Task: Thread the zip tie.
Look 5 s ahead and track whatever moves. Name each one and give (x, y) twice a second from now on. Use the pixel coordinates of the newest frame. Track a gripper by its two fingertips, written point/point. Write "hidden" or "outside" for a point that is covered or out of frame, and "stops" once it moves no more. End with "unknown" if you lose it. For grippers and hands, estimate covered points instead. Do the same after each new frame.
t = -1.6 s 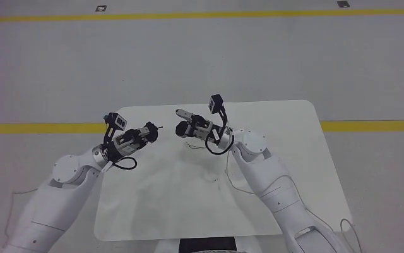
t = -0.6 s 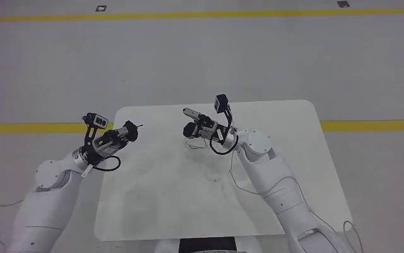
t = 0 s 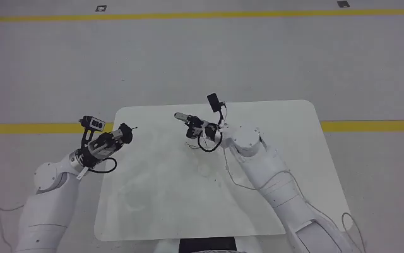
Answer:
robot's right gripper: (175, 113)/(189, 131) (170, 125)/(197, 130) (171, 135)/(201, 131) (175, 137)/(204, 132) (177, 136)/(206, 132) (184, 136)/(202, 132) (187, 140)/(206, 133) (189, 143)/(206, 135) (192, 145)/(206, 138) (194, 142)/(206, 137) (200, 137)/(200, 137)

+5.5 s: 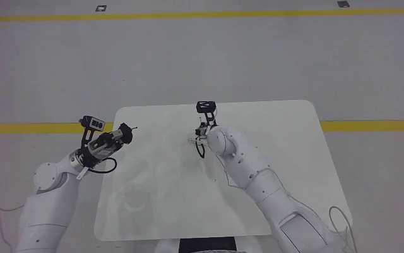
black zip tie: (126, 132) (126, 132) (126, 132) (126, 132) (134, 131) (140, 130) (149, 126) (156, 124) stops
black zip tie: (199, 128) (199, 124) (201, 120) (201, 108) (192, 101) (181, 101) (177, 101) (177, 100) (175, 103) (172, 108) (171, 108)
robot's left gripper: (131, 128)/(131, 128) (131, 128)/(131, 128) (131, 128)/(131, 128) (131, 128)/(131, 128) (138, 129)/(138, 128) (146, 126)/(146, 126) (154, 125)/(154, 124) (162, 120)/(162, 120) stops
robot's right gripper: (199, 128)/(200, 128) (196, 123)/(196, 123) (197, 118)/(197, 118) (199, 99)/(199, 99) (193, 95)/(193, 95) (174, 98)/(174, 98) (170, 98)/(170, 98) (174, 94)/(174, 94) (170, 100)/(170, 100) (168, 104)/(169, 104) (167, 103)/(167, 103)

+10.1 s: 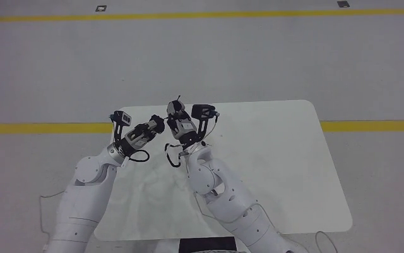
robot's right gripper: (169, 102)/(169, 102) (169, 101)/(170, 101) (170, 101)/(170, 101) (170, 101)/(170, 101) (169, 100)/(170, 100) (169, 102)/(170, 102) (168, 105)/(168, 105) (170, 105)/(170, 105) (173, 103)/(173, 103) (165, 103)/(179, 103) (169, 102)/(183, 101)

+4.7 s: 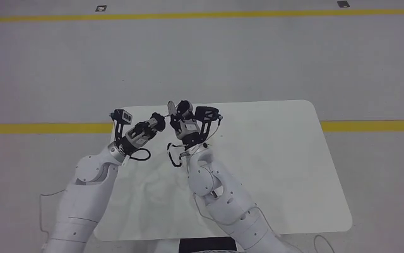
black zip tie: (177, 108) (170, 108) (170, 108) (170, 108) (170, 110) (169, 112) (167, 115) (168, 112) stops
robot's right gripper: (167, 102)/(181, 102) (170, 103)/(182, 101) (172, 104)/(173, 103) (171, 104)/(172, 104) (169, 107)/(169, 107) (170, 107)/(170, 107) (166, 111)/(166, 110) (169, 108)/(169, 108) stops

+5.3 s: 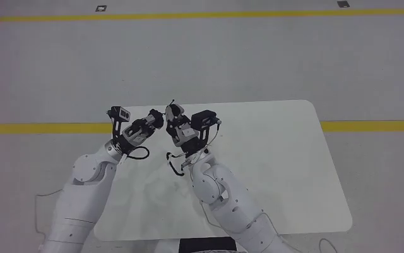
black zip tie: (156, 118) (155, 116) (149, 111) (144, 107) stops
black zip tie: (167, 110) (170, 103) (163, 97) (154, 89) (149, 86) stops
robot's left gripper: (161, 113)/(161, 113) (160, 111)/(160, 111) (150, 104)/(149, 104) (150, 104)/(149, 104) (147, 102)/(147, 102) (149, 105)/(149, 105) stops
robot's right gripper: (166, 106)/(167, 106) (164, 106)/(174, 104) (165, 112)/(202, 102) (165, 112)/(204, 100) (157, 119)/(198, 98) (157, 121)/(198, 100) (157, 115)/(185, 101) (154, 113)/(169, 105) (152, 110)/(161, 105) (151, 108)/(157, 104) (150, 107)/(158, 103)

